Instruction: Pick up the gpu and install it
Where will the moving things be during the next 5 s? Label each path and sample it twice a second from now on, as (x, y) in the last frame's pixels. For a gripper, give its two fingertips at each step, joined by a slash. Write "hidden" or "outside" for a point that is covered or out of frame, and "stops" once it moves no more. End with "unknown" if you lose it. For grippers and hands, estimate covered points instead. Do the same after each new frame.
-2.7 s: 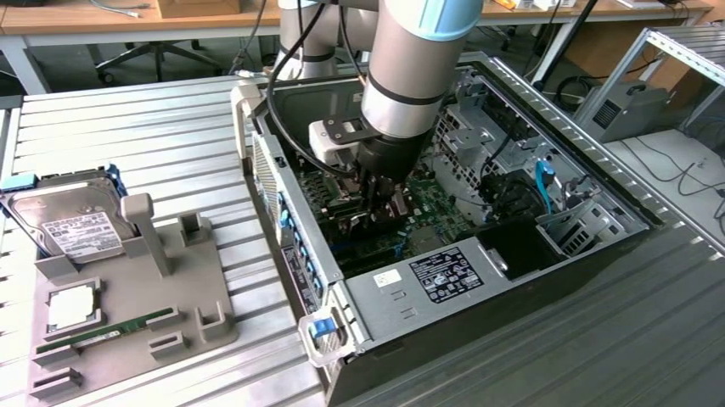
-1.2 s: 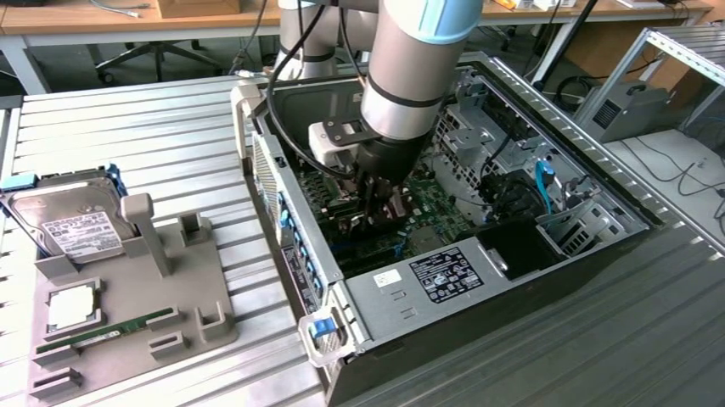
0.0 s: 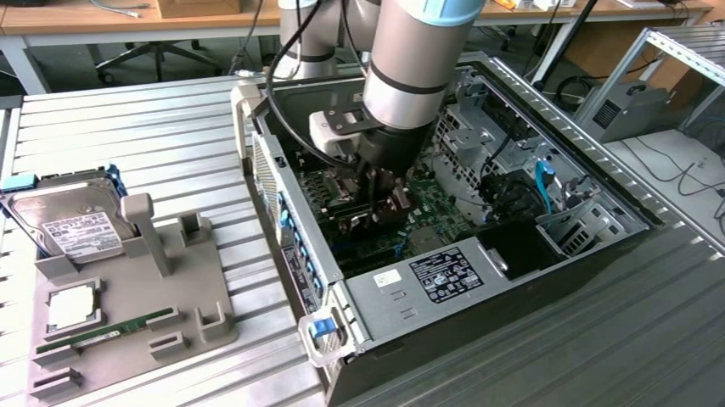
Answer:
robot gripper: (368, 226)/(358, 201) (369, 218)/(359, 193) (371, 210)/(360, 185) (372, 204)/(360, 178) (373, 197)/(360, 171) (374, 192)/(361, 166) (374, 190)/(361, 164) (374, 190)/(361, 164) (372, 186)/(363, 168) (370, 183)/(365, 173) (368, 180)/(366, 176)

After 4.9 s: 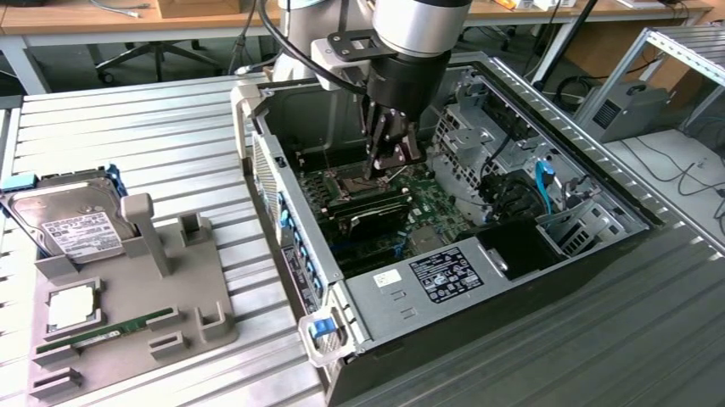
robot gripper: (368, 180)/(366, 176) (368, 180)/(366, 176) (368, 180)/(366, 176) (367, 185)/(365, 182) (365, 193)/(362, 190) (364, 199)/(361, 196) (364, 200)/(361, 196) (363, 201)/(360, 198) (361, 202)/(359, 199) (360, 206)/(358, 203) (359, 210)/(357, 206)

